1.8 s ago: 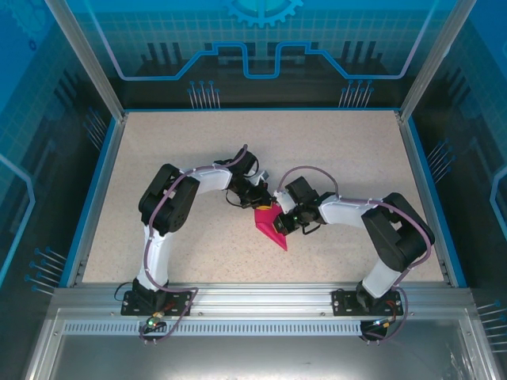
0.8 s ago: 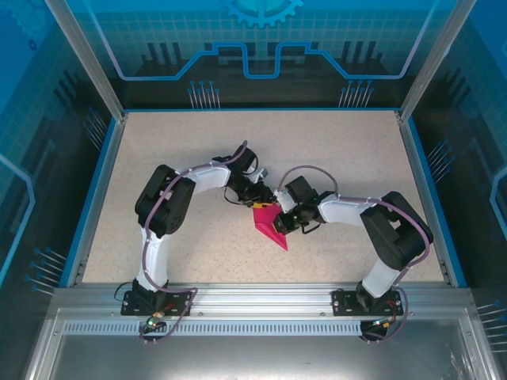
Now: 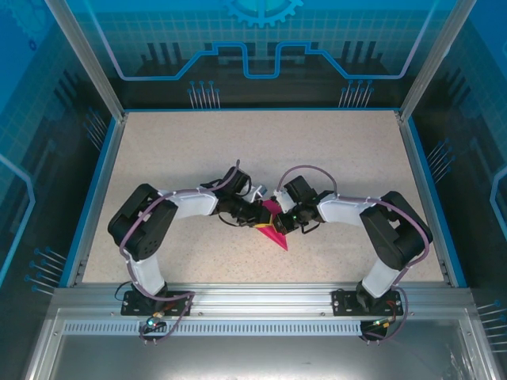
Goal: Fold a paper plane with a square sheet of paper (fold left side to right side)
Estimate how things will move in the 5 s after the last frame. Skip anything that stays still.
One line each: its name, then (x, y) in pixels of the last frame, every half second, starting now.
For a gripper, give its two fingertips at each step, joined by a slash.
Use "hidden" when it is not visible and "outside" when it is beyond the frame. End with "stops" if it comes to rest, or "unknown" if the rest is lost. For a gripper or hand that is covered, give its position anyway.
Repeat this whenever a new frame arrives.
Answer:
robot's right gripper: (276, 227)/(276, 227) (276, 228)/(276, 228) (276, 228)/(276, 228) (276, 227)/(276, 227) (275, 227)/(276, 227) (277, 224)/(283, 221) (271, 242)/(275, 241) (274, 246)/(279, 245) (279, 248)/(280, 248) (287, 254)/(287, 253) (279, 246)/(279, 246)

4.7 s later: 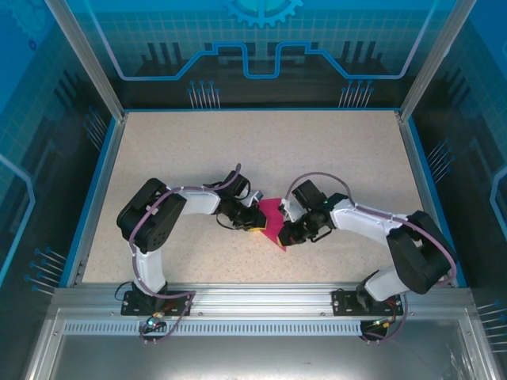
robot's left gripper: (263, 229)/(265, 228) (262, 228)/(266, 227) (268, 232)/(271, 232) (271, 240)/(274, 240) (273, 236)/(275, 236) (272, 235)/(274, 236) (259, 225)/(260, 225) (243, 213)/(249, 213) (246, 223)/(256, 219) (260, 218)/(265, 216) (263, 215)/(267, 213)
robot's right gripper: (280, 244)/(280, 244) (280, 246)/(280, 246) (280, 246)/(280, 246) (280, 246)/(280, 246) (280, 246)/(280, 246) (280, 246)/(280, 246) (280, 246)/(280, 246) (280, 241)/(284, 240) (281, 228)/(290, 223) (275, 243)/(285, 234) (275, 239)/(284, 230)

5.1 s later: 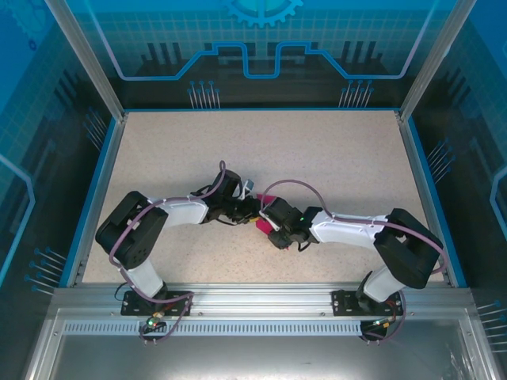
robot's left gripper: (262, 216)/(267, 214) (257, 217)/(265, 213) (242, 207)/(253, 200) (249, 220)/(257, 215) (261, 223)/(269, 219) (267, 223)/(275, 219) stops
robot's right gripper: (276, 237)/(283, 231) (278, 234)/(279, 233) (279, 240)/(279, 240) (278, 237)/(278, 237) (280, 238)/(280, 238) (281, 238)/(281, 238) (283, 238)/(283, 238) (280, 235)/(283, 236) (278, 228)/(283, 229) (282, 230)/(282, 230) (283, 230)/(283, 230)

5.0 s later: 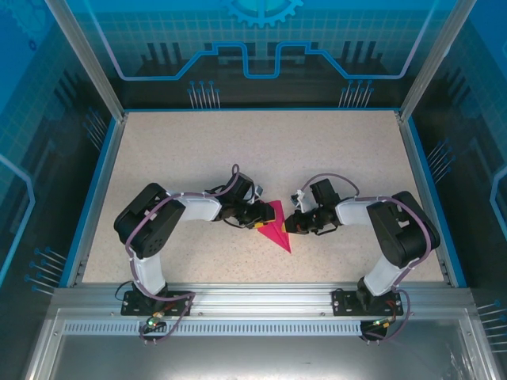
robot's left gripper: (266, 223)/(274, 220) (266, 223)/(274, 220) (266, 223)/(274, 220) (266, 223)/(274, 220) (266, 223)/(274, 220) (263, 222)/(271, 219) (276, 213)/(282, 210) (274, 217)/(280, 215) stops
robot's right gripper: (283, 230)/(283, 230) (284, 230)/(284, 230) (284, 229)/(284, 229) (285, 229)/(285, 229) (285, 229)/(285, 229) (285, 229)/(285, 229) (285, 229)/(285, 229) (285, 229)/(285, 229) (284, 222)/(289, 223) (276, 240)/(282, 240) (278, 241)/(283, 242)

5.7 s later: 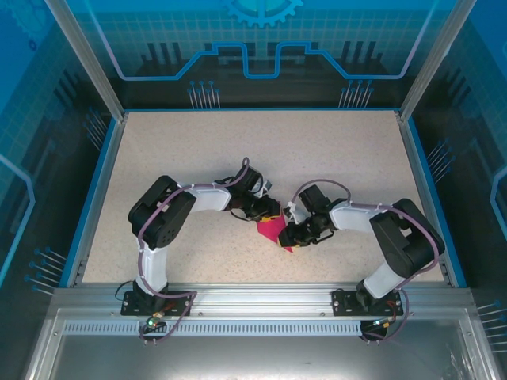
robot's left gripper: (273, 218)/(279, 216) (273, 218)/(279, 216) (272, 217)/(278, 215) (270, 217)/(277, 214) (280, 219)/(285, 218) (279, 227)/(284, 226) (275, 225)/(279, 224) (263, 209)/(267, 208) (249, 196)/(255, 195) (242, 200)/(250, 196) (260, 212)/(268, 208)
robot's right gripper: (280, 246)/(285, 246) (287, 253)/(291, 253) (283, 241)/(283, 241) (284, 241)/(284, 241) (284, 241)/(284, 241) (284, 241)/(284, 241) (284, 241)/(284, 241) (285, 240)/(285, 240) (285, 239)/(285, 239) (281, 220)/(291, 221) (299, 202)/(317, 203)

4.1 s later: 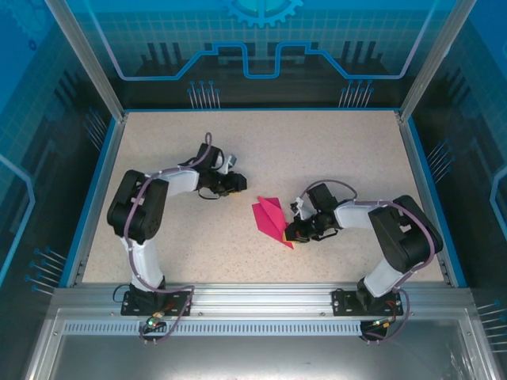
pink folded paper: (273, 221) (273, 221) (273, 221) (274, 217) (276, 172) (276, 168) (276, 167) (277, 167) (286, 172) (289, 194) (287, 207)
robot's left gripper: (241, 190)/(247, 188) (248, 207)/(256, 204) (264, 211)/(271, 207) (272, 197)/(273, 197) (268, 157)/(268, 156) (268, 151)/(268, 151) (268, 151)/(268, 151) (262, 155)/(268, 155) (216, 165)/(233, 167) (194, 170)/(216, 170) (206, 180)/(227, 176)
robot's right gripper: (284, 239)/(284, 239) (284, 213)/(298, 214) (301, 202)/(318, 202) (304, 206)/(321, 206) (309, 180)/(313, 184) (284, 180)/(287, 181) (283, 175)/(284, 176) (286, 174)/(286, 174) (295, 180)/(295, 180) (292, 197)/(292, 197) (279, 226)/(288, 212)

